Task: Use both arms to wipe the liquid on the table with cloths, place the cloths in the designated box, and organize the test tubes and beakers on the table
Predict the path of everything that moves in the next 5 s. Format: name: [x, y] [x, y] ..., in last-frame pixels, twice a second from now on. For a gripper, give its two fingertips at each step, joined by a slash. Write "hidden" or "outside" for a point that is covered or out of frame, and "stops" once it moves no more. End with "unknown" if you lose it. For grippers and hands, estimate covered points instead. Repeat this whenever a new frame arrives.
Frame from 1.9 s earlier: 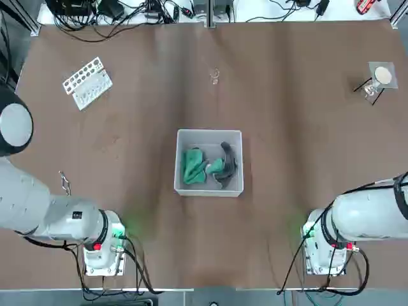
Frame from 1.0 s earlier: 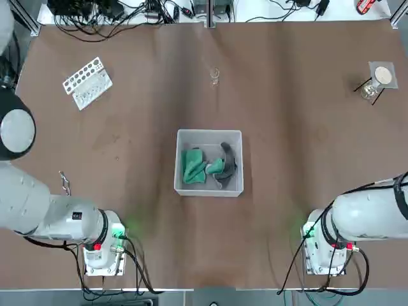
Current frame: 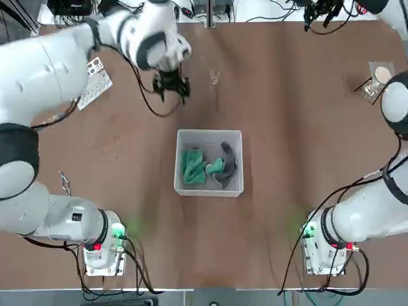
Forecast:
green cloth: [194, 166] [194, 166] [194, 166] [194, 167] [194, 166] [194, 158] [190, 141] [169, 110] [145, 98] [147, 124] [142, 139]
left gripper: [163, 102]/[184, 104] [180, 142]/[200, 144] [184, 157]/[201, 159] [188, 162]/[203, 163] [191, 160]/[197, 161] [191, 145]/[196, 146] [187, 122]/[191, 123] [165, 90]/[169, 90] [140, 80]/[143, 80] [142, 112]/[146, 112] [136, 134]/[140, 134]
right gripper: [305, 31]/[324, 27] [298, 39]/[316, 35] [298, 40]/[317, 36] [298, 41]/[317, 36] [297, 41]/[315, 37] [292, 43]/[311, 39] [275, 50]/[294, 47] [244, 77]/[263, 76] [224, 119]/[242, 121] [217, 153]/[233, 155] [219, 163]/[227, 165]

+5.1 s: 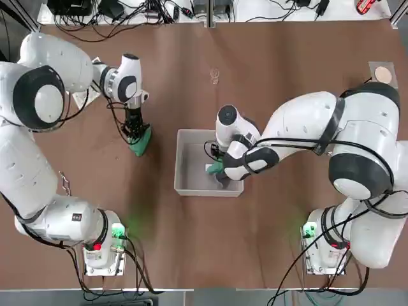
green cloth: [140, 141] [122, 160] [108, 163] [105, 156] [127, 137] [140, 131] [135, 140] [122, 146] [112, 143] [127, 133] [152, 117]
green and gray cloth: [222, 166] [217, 166] [232, 127] [257, 96] [274, 110] [289, 125] [307, 132] [319, 135] [321, 137] [298, 139] [290, 141]
left gripper: [134, 138]/[138, 138] [115, 159]/[120, 159] [99, 160]/[103, 160] [103, 143]/[107, 143] [134, 120]/[138, 120] [149, 115]/[153, 115] [139, 123]/[143, 124] [120, 130]/[124, 130] [108, 130]/[112, 130] [132, 116]/[137, 116] [157, 97]/[161, 97]
right gripper: [220, 164]/[226, 166] [217, 156]/[222, 157] [231, 114]/[236, 115] [257, 82]/[261, 82] [273, 95]/[277, 97] [290, 112]/[294, 113] [307, 119]/[311, 120] [319, 120]/[322, 122] [320, 122]/[323, 123] [297, 123]/[300, 125] [290, 125]/[293, 127]

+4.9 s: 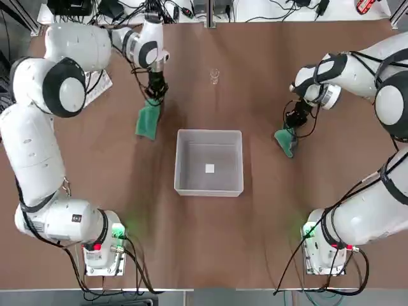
green cloth: [149, 120] [167, 105] [180, 95] [186, 131] [187, 161] [191, 163] stops
green and gray cloth: [287, 141] [302, 142] [331, 147] [326, 147] [299, 143] [273, 137] [252, 135] [232, 134] [223, 151] [221, 164] [220, 165]
left gripper: [155, 101]/[159, 101] [166, 81]/[170, 81] [173, 70]/[177, 70] [184, 109]/[188, 109] [184, 138]/[190, 138] [179, 134]/[194, 135] [183, 107]/[198, 103] [186, 81]/[203, 72] [189, 70]/[206, 59] [192, 69]/[208, 58] [195, 68]/[210, 57]
right gripper: [286, 124]/[289, 126] [304, 127]/[307, 129] [332, 132]/[335, 134] [326, 130]/[329, 132] [299, 127]/[302, 129] [273, 121]/[276, 123] [252, 119]/[256, 120] [231, 116]/[236, 118] [220, 133]/[225, 135] [218, 134]/[226, 135] [218, 114]/[233, 115]

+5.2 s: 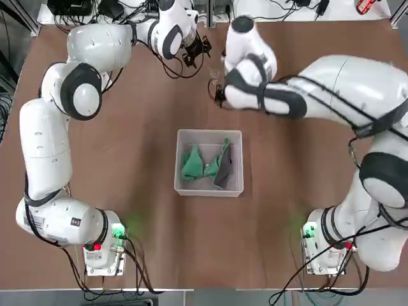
clear glass test tube: [209, 69] [209, 69] [209, 69] [209, 69] [209, 69] [209, 69] [209, 69] [209, 69] [209, 69] [208, 62] [185, 55]
left gripper: [196, 68]/[210, 57] [197, 62]/[208, 53] [200, 61]/[211, 52] [198, 62]/[209, 53] [198, 64]/[209, 55] [199, 66]/[209, 58] [200, 69]/[209, 61] [202, 69]/[209, 63] [203, 66]/[208, 63] [202, 60]/[206, 57] [180, 53]/[183, 50]
right gripper: [219, 106]/[236, 107] [239, 80]/[258, 80] [250, 73]/[270, 71] [257, 64]/[275, 60] [262, 55]/[276, 51] [261, 46]/[271, 45] [261, 37]/[265, 39] [257, 36]/[259, 40] [249, 43]/[252, 53] [239, 55]/[240, 69] [230, 61]/[231, 77]

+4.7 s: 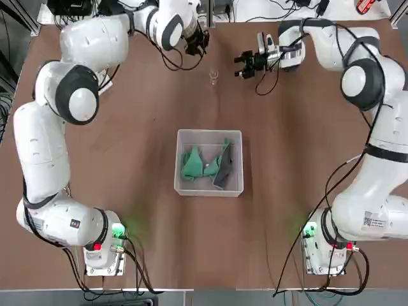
small glass beaker: [214, 77] [214, 77] [214, 77] [214, 77] [214, 77] [214, 77] [214, 77] [216, 71] [219, 65] [230, 58] [254, 50]
clear glass test tube: [207, 59] [170, 53] [133, 48] [97, 42] [71, 54] [60, 66] [64, 68] [67, 70] [69, 71] [72, 74] [76, 80]
left gripper: [201, 56]/[205, 54] [165, 50]/[168, 48] [128, 45]/[132, 42] [92, 39]/[96, 37] [66, 50]/[70, 49] [55, 62]/[59, 59] [58, 64]/[62, 61] [59, 65]/[66, 61] [60, 67]/[69, 60] [60, 63]/[72, 53] [57, 49]/[74, 36]
right gripper: [234, 60]/[235, 75] [228, 62]/[228, 78] [222, 64]/[222, 81] [215, 66]/[215, 85] [213, 69]/[212, 88] [210, 71]/[209, 89] [207, 74]/[207, 87] [210, 69]/[210, 79] [214, 63]/[213, 72] [225, 56]/[225, 63] [249, 47]/[249, 54]

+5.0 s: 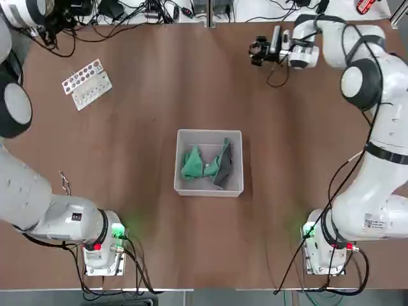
small glass beaker: [254, 50] [285, 47] [316, 45] [347, 40] [372, 48] [386, 59] [390, 66] [388, 66] stops
right gripper: [249, 47]/[249, 54] [280, 45]/[280, 52] [310, 43]/[310, 50] [341, 38]/[341, 45] [365, 48]/[365, 55] [378, 58]/[379, 65] [382, 65]/[383, 72] [380, 64]/[381, 72] [379, 64]/[380, 71] [379, 63]/[378, 73] [379, 61]/[378, 76]

